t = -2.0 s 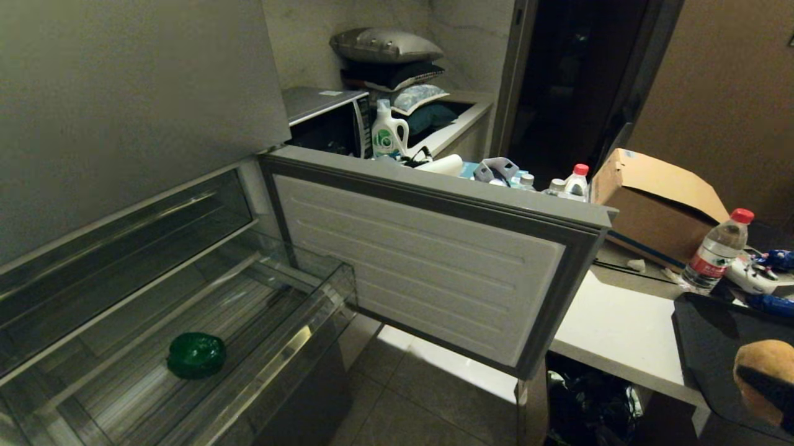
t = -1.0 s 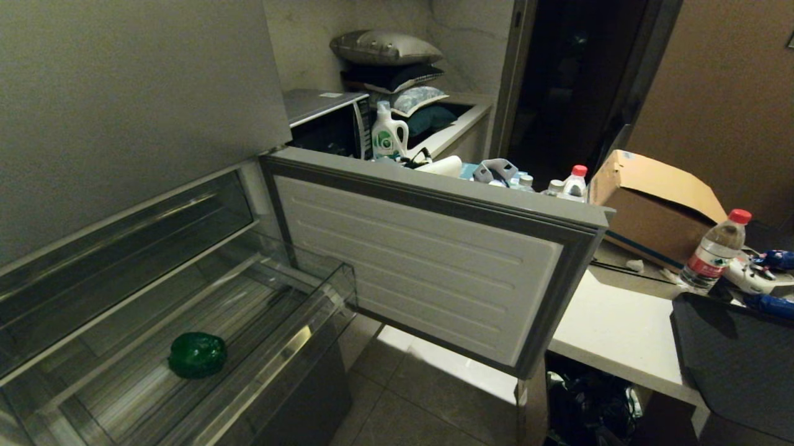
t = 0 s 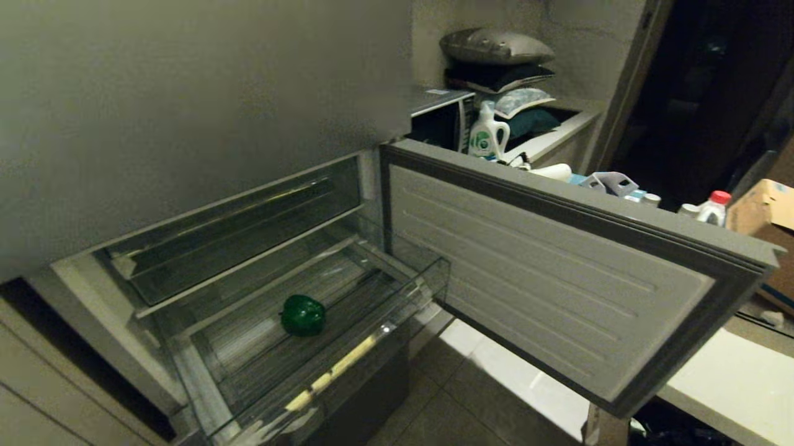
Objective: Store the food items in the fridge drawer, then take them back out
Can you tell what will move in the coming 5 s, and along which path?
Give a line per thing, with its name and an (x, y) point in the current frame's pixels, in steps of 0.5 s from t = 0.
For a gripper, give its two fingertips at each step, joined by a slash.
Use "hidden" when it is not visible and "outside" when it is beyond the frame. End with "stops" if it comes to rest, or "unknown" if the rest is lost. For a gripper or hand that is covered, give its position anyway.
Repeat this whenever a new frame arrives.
brown potato: hidden hidden hidden (790, 440) (714, 385) (634, 323) (609, 326) (576, 346) (547, 356) (542, 351) (542, 351)
green bell pepper: (303, 315) (404, 301) (504, 307) (551, 319) stops
clear plastic fridge drawer: (304, 334) (417, 322) (527, 328) (580, 336) stops
gray fridge door: (558, 270) (668, 288) (726, 304) (749, 304) stops
right gripper: outside outside outside outside (659, 367)/(702, 353) (607, 321)/(646, 312) (588, 309)/(631, 303) (601, 308)/(644, 304) (665, 326)/(703, 324) (736, 351)/(769, 351) outside

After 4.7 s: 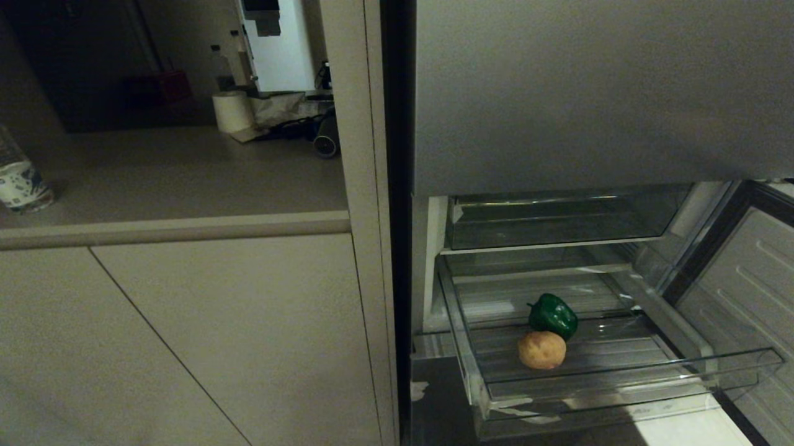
brown potato: (542, 351) (542, 351) (542, 351) (542, 351) (541, 348) (535, 332) (529, 316) (524, 303) stops
green bell pepper: (553, 317) (553, 317) (553, 317) (553, 317) (552, 315) (546, 302) (540, 289) (535, 278) stops
clear plastic fridge drawer: (583, 337) (583, 337) (583, 337) (583, 337) (582, 335) (574, 320) (567, 305) (561, 293) stops
gray fridge door: (751, 304) (751, 304) (751, 304) (751, 304) (750, 303) (744, 297) (739, 291) (734, 286) stops

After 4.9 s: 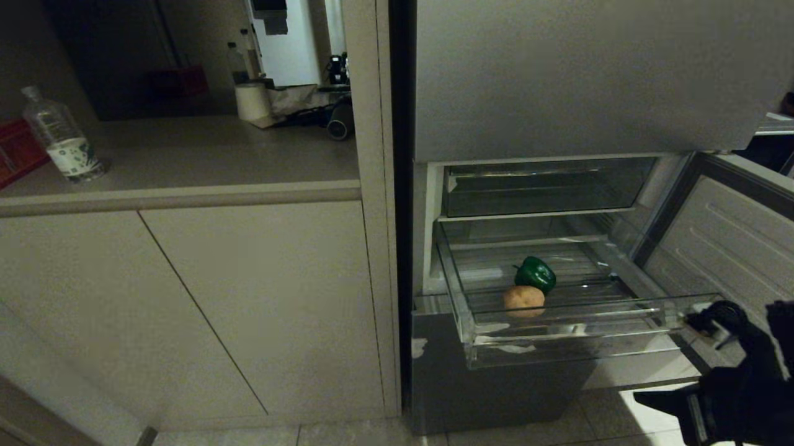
brown potato: (524, 301) (517, 288) (510, 275) (503, 261) (487, 237) (477, 229) stops
green bell pepper: (535, 276) (527, 264) (519, 251) (511, 238) (497, 213) (490, 205) stops
clear plastic fridge drawer: (561, 291) (555, 280) (549, 268) (543, 257) (531, 243) stops
right gripper: (633, 396)/(639, 393) (593, 353)/(598, 349) (552, 309)/(558, 306) (515, 269)/(520, 265) (519, 271)/(524, 268) (573, 293)/(578, 290) outside outside outside outside outside

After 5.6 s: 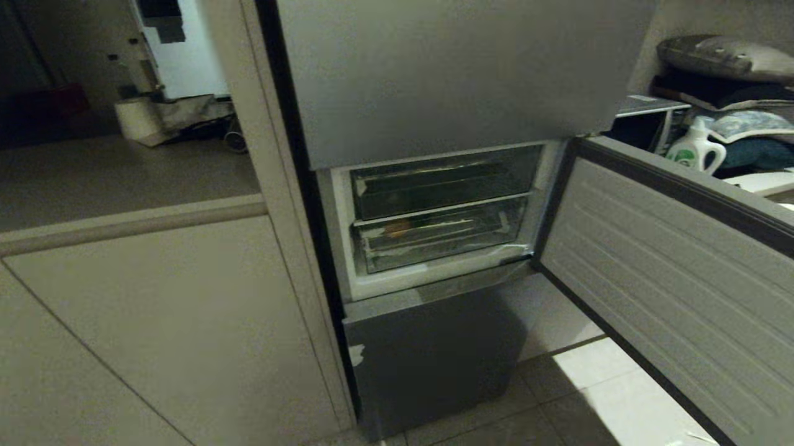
brown potato: (397, 228) (327, 234) (309, 237) stops
green bell pepper: (404, 203) (331, 206) (313, 208) stops
clear plastic fridge drawer: (439, 233) (366, 236) (347, 238) stops
gray fridge door: (689, 280) (626, 264) (610, 259) stops

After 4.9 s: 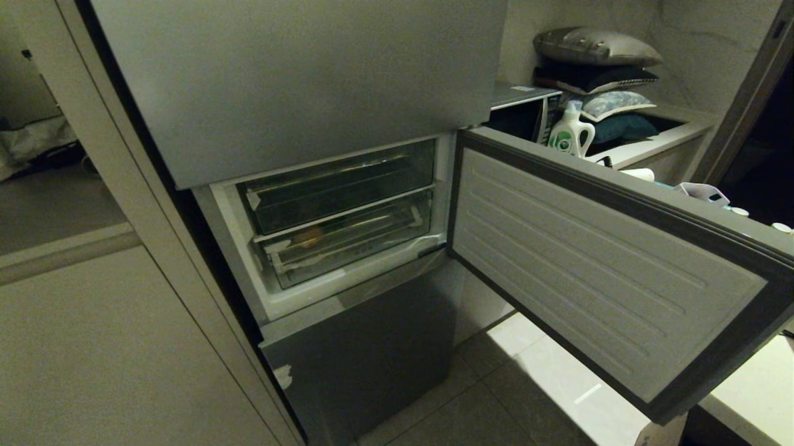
gray fridge door: (610, 259) (610, 259) (610, 259) (610, 259) (610, 259) (610, 259) (609, 261) (606, 268) (595, 281) (585, 289) (574, 296)
right gripper: outside outside outside outside outside outside outside outside (777, 364)/(780, 359) (739, 381)/(744, 376) (717, 389)/(722, 384)

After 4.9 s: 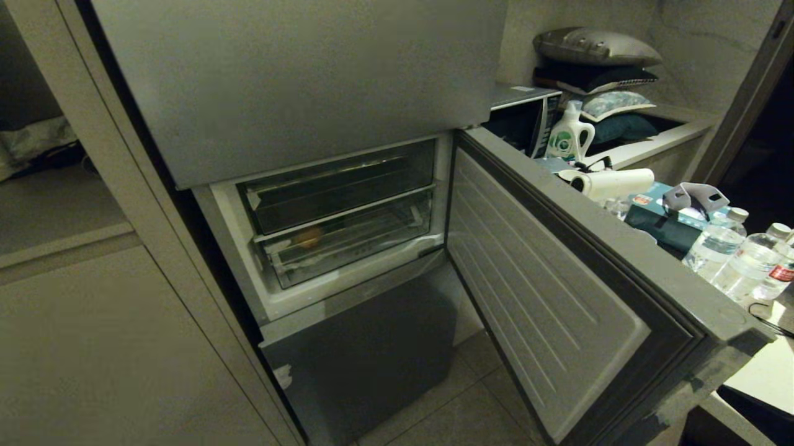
gray fridge door: (577, 295) (567, 299) (553, 304) (480, 301) (408, 298) (373, 293) (360, 278) (346, 253) (339, 233) stops
right gripper: (716, 390)/(721, 385) (717, 385)/(722, 380) (682, 384)/(689, 377) (555, 333)/(560, 327) (427, 282)/(431, 276) (372, 253)/(376, 248) (351, 229)/(355, 224) (326, 217)/(330, 213) (355, 239)/(360, 235) (504, 283)/(509, 279) (653, 327)/(659, 322)

